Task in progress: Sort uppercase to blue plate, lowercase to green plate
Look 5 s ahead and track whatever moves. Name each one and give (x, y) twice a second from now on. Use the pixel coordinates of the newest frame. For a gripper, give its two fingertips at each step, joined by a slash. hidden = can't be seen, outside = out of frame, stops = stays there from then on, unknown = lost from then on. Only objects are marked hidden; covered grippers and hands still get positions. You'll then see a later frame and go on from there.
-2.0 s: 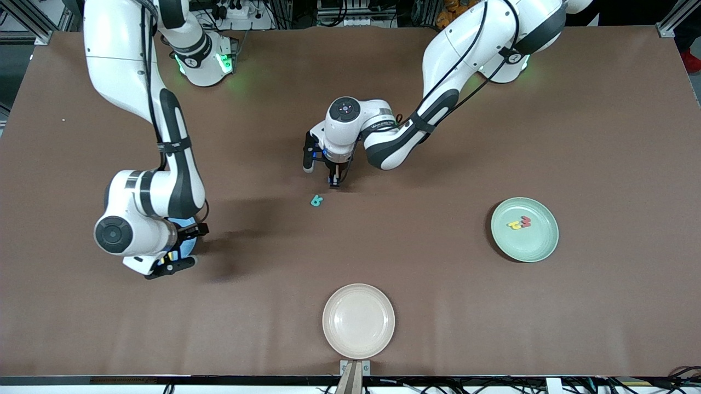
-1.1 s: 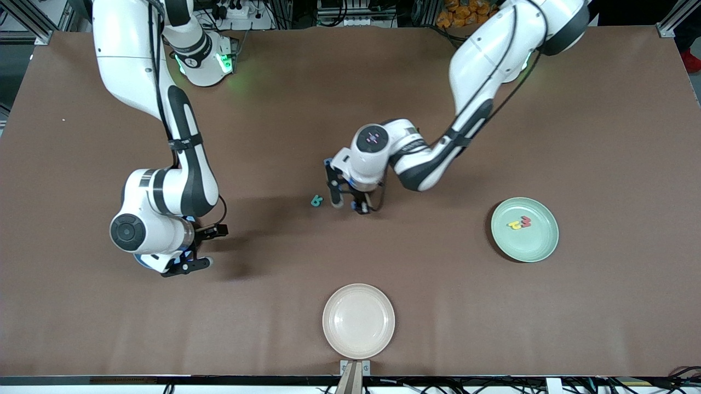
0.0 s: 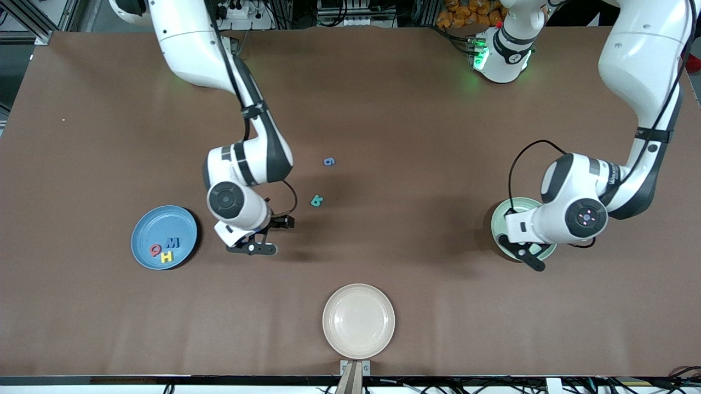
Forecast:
robot's left gripper: (512, 228)/(519, 233) (521, 221)/(535, 230) (501, 222)/(530, 236) (457, 204)/(490, 215) (422, 187)/(454, 197) (420, 178)/(453, 189) (417, 172)/(450, 184) (416, 170)/(449, 183) (388, 150)/(420, 166) (343, 134)/(368, 155) (328, 143)/(339, 167)
robot's right gripper: (257, 223)/(286, 225) (281, 212)/(307, 223) (298, 203)/(321, 217) (304, 197)/(327, 212) (304, 197)/(327, 212) (305, 195)/(327, 210) (312, 198)/(324, 206) (314, 197)/(321, 201) (269, 218)/(277, 222) (190, 240)/(198, 240) (152, 231)/(161, 231)

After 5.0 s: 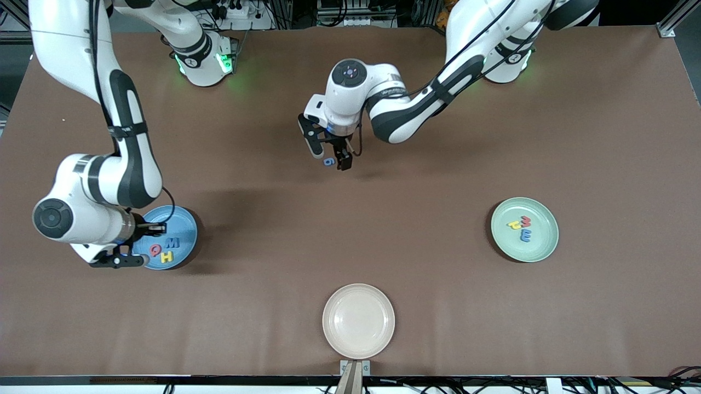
robot's left gripper: (327, 142)/(339, 167) (323, 143)/(330, 167) (322, 147)/(327, 171) (324, 148)/(328, 171) (325, 147)/(328, 168) (325, 153)/(327, 168) (326, 162)/(328, 169) (350, 180)/(353, 187) (426, 206)/(433, 213) (509, 219)/(518, 224) (531, 223)/(539, 227)
robot's right gripper: (153, 231)/(163, 231) (139, 222)/(161, 221) (121, 223)/(154, 222) (89, 210)/(125, 209) (50, 172)/(91, 167) (43, 144)/(89, 139) (41, 143)/(88, 140) (28, 146)/(75, 144) stops

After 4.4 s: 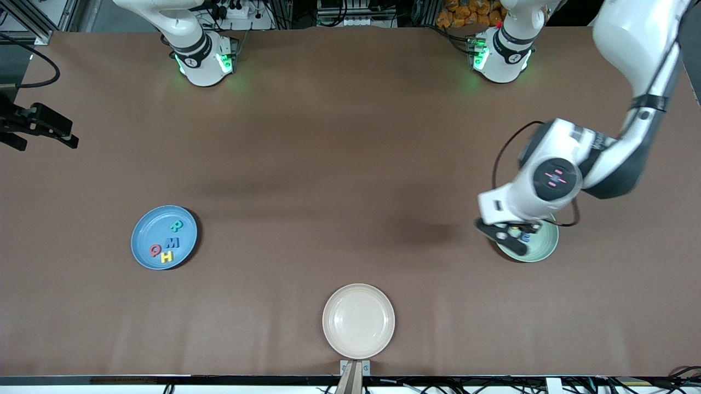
robot's left gripper: (498, 218)/(507, 223) (531, 223)/(540, 226) (524, 225)/(546, 233) (515, 219)/(551, 230) (521, 188)/(563, 197) (545, 165)/(591, 171) (543, 151)/(590, 153) (549, 146)/(597, 146) (568, 138)/(616, 140) (568, 138)/(615, 140) (574, 139)/(621, 141)

